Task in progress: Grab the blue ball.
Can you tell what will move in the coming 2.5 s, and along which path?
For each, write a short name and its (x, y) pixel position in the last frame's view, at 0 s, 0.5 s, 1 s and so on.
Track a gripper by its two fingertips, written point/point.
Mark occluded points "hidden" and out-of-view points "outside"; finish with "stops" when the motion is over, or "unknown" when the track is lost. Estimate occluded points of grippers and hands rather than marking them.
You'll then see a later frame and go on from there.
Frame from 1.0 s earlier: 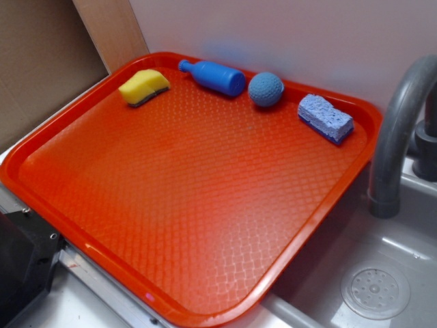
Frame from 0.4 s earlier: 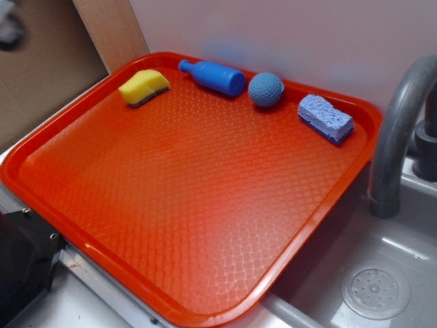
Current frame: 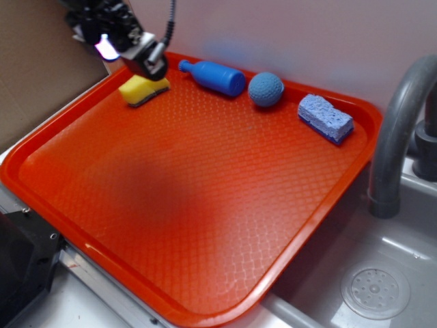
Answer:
blue plastic bottle: (215, 77) (215, 77) (215, 77) (214, 76) (210, 76) (201, 79)
robot's right gripper: (122, 50)/(158, 61) (138, 49)/(172, 61) (188, 59)/(223, 74) (231, 56)/(261, 80) (250, 71)/(278, 96) (259, 83)/(280, 100)

